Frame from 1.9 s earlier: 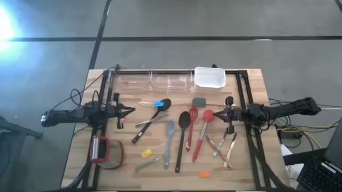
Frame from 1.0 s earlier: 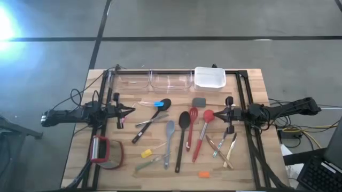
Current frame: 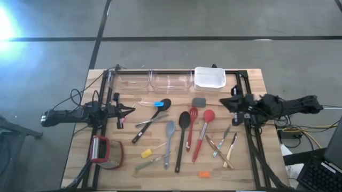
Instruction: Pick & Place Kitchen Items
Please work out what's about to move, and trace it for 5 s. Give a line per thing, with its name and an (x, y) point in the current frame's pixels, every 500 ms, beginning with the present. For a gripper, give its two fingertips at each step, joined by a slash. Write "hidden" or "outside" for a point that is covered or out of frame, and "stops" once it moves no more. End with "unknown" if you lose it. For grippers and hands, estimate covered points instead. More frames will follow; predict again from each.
copper knife: (220, 152) (220, 152) (220, 152) (220, 152) (220, 152) (220, 153) (220, 153) (222, 142) (227, 120) (227, 95) (221, 80)
robot's right gripper: (218, 101)/(218, 101) (211, 118)/(211, 118) (224, 146)/(225, 146) (221, 160)/(224, 156) (222, 158)/(224, 154) (221, 158)/(224, 155) (222, 156)/(223, 155) (231, 148)/(232, 147) (228, 119)/(229, 118) (229, 97)/(230, 96) (225, 83)/(225, 82)

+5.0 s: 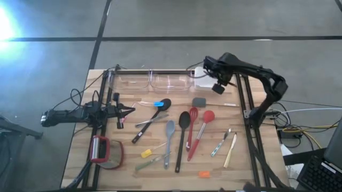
copper knife: (221, 80) (214, 78) (212, 79) stops
robot's right gripper: (225, 83)/(225, 82) (218, 83)/(219, 82) (215, 84)/(215, 83) (213, 85)/(215, 82) (214, 82)/(218, 76) (211, 84)/(215, 78) (206, 102)/(209, 95) (205, 127)/(208, 119) (211, 154)/(213, 146) (216, 176)/(218, 169) (207, 176)/(210, 169)

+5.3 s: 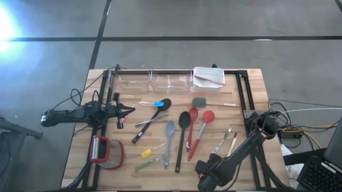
orange spatula with clear handle: (213, 175) (213, 175) (213, 175) (213, 175) (213, 175) (213, 175) (213, 175) (213, 174) (212, 172) (211, 165) (209, 156)
robot's right gripper: (203, 177)/(206, 170) (205, 177)/(207, 170) (205, 176)/(205, 176) (205, 175)/(205, 175) (203, 177)/(207, 172) (203, 177)/(208, 171) (206, 175)/(209, 171) (208, 172)/(208, 172) (206, 169)/(206, 169) (205, 166)/(206, 166) (199, 156)/(199, 156)

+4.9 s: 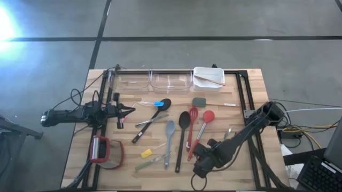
orange spatula with clear handle: (209, 160) (206, 138) (198, 101) (189, 70) (177, 76) (167, 87) stops
robot's right gripper: (200, 158)/(201, 158) (197, 141)/(197, 140) (186, 99)/(186, 99) (178, 67)/(178, 67) (171, 68)/(171, 68) (176, 62)/(176, 62) (192, 84)/(192, 84) (206, 108)/(206, 108) (210, 117)/(210, 117) (210, 120)/(210, 120) (206, 125)/(205, 121)

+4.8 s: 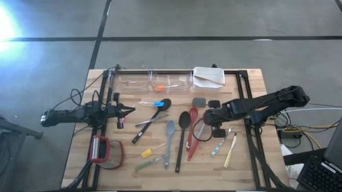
red spoon with metal neck: (201, 134) (201, 134) (201, 134) (201, 128) (202, 122) (186, 110) (171, 97) (155, 85) (156, 81) (153, 84) (152, 84)
robot's left gripper: (136, 110)/(136, 110) (136, 110)/(136, 111) (136, 110)/(136, 111) (136, 110)/(136, 110) (136, 109)/(136, 110) (133, 99)/(134, 103) (137, 91)/(139, 98) (151, 86)/(153, 92) (147, 81)/(150, 88) (145, 78)/(148, 84) (144, 77)/(147, 84)
robot's right gripper: (208, 123)/(208, 122) (207, 127)/(204, 121) (208, 129)/(205, 123) (213, 127)/(213, 126) (214, 122)/(214, 121) (192, 104)/(192, 103) (171, 93)/(171, 92) (158, 93)/(158, 91) (163, 87)/(163, 86) (160, 90)/(160, 88) (160, 91)/(160, 89)

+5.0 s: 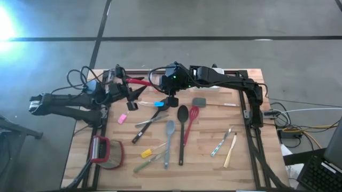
red spoon with metal neck: (152, 84) (153, 87) (144, 79) (130, 73) (129, 74) (129, 70) (129, 66) (129, 63) (132, 71) (130, 71) (128, 74)
robot's left gripper: (144, 77)/(147, 84) (146, 80)/(147, 82) (141, 73)/(142, 75) (127, 68)/(128, 69) (125, 63)/(126, 64) (122, 51)/(122, 52) (119, 54)/(120, 54) (121, 51)/(122, 52) (127, 59)/(128, 59) stops
robot's right gripper: (160, 91)/(160, 89) (161, 92)/(161, 90) (180, 90)/(181, 84) (183, 87)/(184, 81) (183, 86)/(184, 81) (183, 86)/(185, 81) (184, 85)/(185, 81) (182, 83)/(183, 79) stops

